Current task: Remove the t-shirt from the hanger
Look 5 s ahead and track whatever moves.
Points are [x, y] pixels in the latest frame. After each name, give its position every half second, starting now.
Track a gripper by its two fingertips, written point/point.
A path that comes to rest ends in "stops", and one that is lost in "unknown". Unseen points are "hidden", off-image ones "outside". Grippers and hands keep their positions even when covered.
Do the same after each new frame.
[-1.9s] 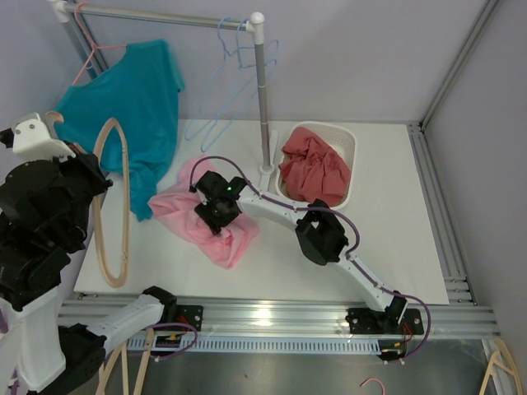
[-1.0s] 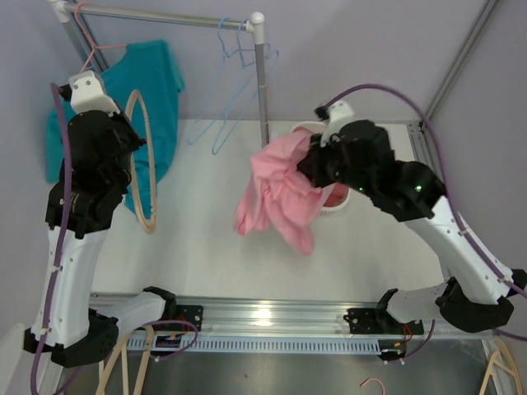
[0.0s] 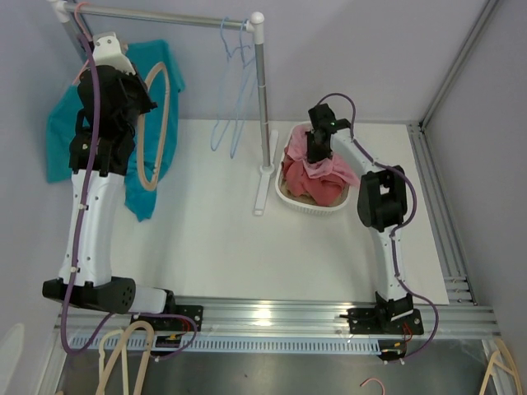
beige plastic hanger: [147, 121] [153, 105] [169, 99] [184, 84] [197, 66] [210, 69] [218, 72] [214, 76] [212, 76] [215, 80] [216, 81]
robot's left gripper: [143, 85]/[143, 85] [148, 70]/[148, 70] [166, 68]/[166, 68] [183, 52]/[183, 52] [199, 33]/[199, 33] [213, 40]/[213, 40] [219, 51]/[224, 52] [192, 49]/[207, 51] [108, 55]/[142, 53] [85, 59]/[115, 52] [81, 44]/[113, 38]
robot's right gripper: [312, 165]/[312, 165] [307, 165]/[326, 166] [312, 146]/[336, 148] [318, 132]/[344, 134] [321, 127]/[349, 129] [321, 133]/[349, 135] [319, 136]/[346, 137] [315, 140]/[342, 141] [309, 143]/[334, 143] [297, 152]/[323, 150] [296, 162]/[322, 160]

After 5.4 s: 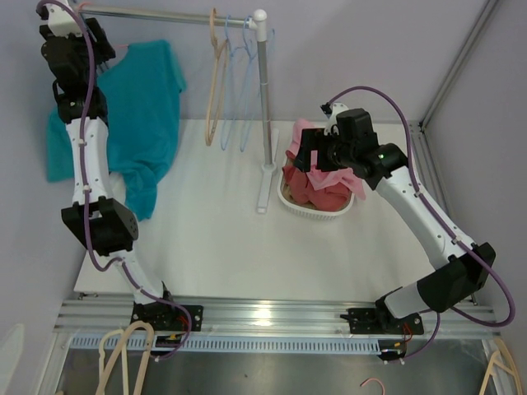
teal t-shirt: [125, 123] [127, 123] [128, 123] [153, 120] [182, 119] [189, 120] [189, 120] [191, 122] [190, 120] [190, 116] [189, 109]
pink wire hanger: [107, 62] [110, 62] [114, 62] [140, 63] [182, 64] [184, 66] [184, 66] [187, 67] [187, 65] [183, 62] [176, 54]
robot's left gripper: [76, 35]/[102, 30] [96, 38]/[97, 38] [103, 37]/[103, 37] [129, 38]/[129, 38] [176, 41]/[176, 41] [175, 45]/[197, 44] [157, 55]/[175, 56] [166, 51]/[181, 55] [174, 49]/[183, 52] [181, 52]/[181, 52] [179, 44]/[179, 44]
robot's right gripper: [294, 163]/[320, 161] [294, 164]/[319, 161] [293, 166]/[318, 164] [292, 170]/[316, 168] [292, 173]/[317, 170] [293, 174]/[318, 171] [294, 174]/[318, 171] [294, 175]/[318, 172] [294, 175]/[318, 172] stops

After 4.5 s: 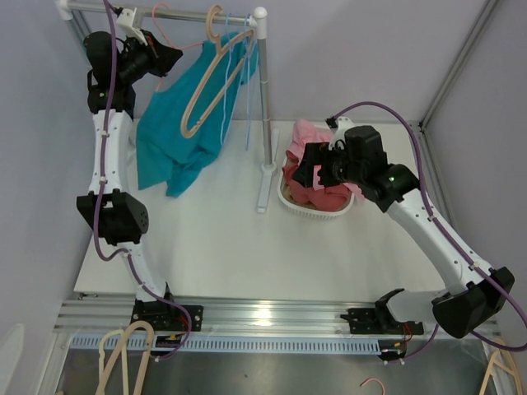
teal t-shirt: [190, 116] [189, 109] [187, 118] [184, 153] [181, 188] [182, 196] [183, 203] [186, 218] [191, 212] [197, 211] [249, 176]
pink wire hanger: [183, 62] [176, 54] [168, 66] [163, 101] [158, 137] [163, 142] [167, 143] [177, 136] [156, 160] [128, 211] [136, 179]
robot's left gripper: [182, 52]/[182, 52] [177, 43]/[177, 43] [171, 42]/[171, 42] [150, 82]/[150, 82] [131, 108]/[131, 108] [129, 120]/[129, 120] [131, 121]/[131, 121] [155, 99]/[155, 99] [157, 122]/[157, 122] [120, 182]/[120, 182] [131, 151]/[131, 151]
robot's right gripper: [293, 176]/[317, 173] [290, 179]/[315, 175] [290, 182]/[315, 178] [283, 188]/[307, 181] [230, 231]/[246, 207] [189, 242]/[203, 214] [186, 224]/[186, 224] [204, 260]/[204, 260] [207, 230]/[207, 230] [230, 187]/[230, 187] [283, 92]/[283, 92]

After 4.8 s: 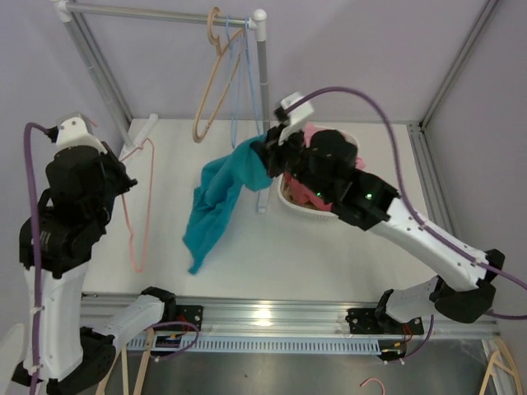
teal t-shirt: [222, 193] [303, 142] [317, 111] [313, 139] [310, 167] [311, 170] [314, 172] stops
pink wire hanger: [132, 195] [145, 148] [156, 126] [161, 106] [166, 85] [177, 72] [185, 74] [190, 73] [191, 75] stops
robot's left gripper: [122, 164]/[122, 164] [130, 115]/[130, 115] [143, 96]/[143, 96] [152, 68]/[152, 68] [158, 55]/[158, 55] [169, 41]/[169, 41] [185, 48]/[185, 48] [192, 46]/[192, 46] [194, 48]/[198, 48] [169, 48]/[200, 50] [138, 109]/[177, 107]
robot's right gripper: [253, 141]/[253, 141] [301, 24]/[301, 24] outside [313, 130]/[313, 130] [305, 174]/[305, 174] [307, 174]/[307, 174] [309, 174]/[314, 174] [308, 167]/[323, 168] [311, 146]/[333, 149] [309, 145]/[336, 147] [312, 151]/[343, 151]

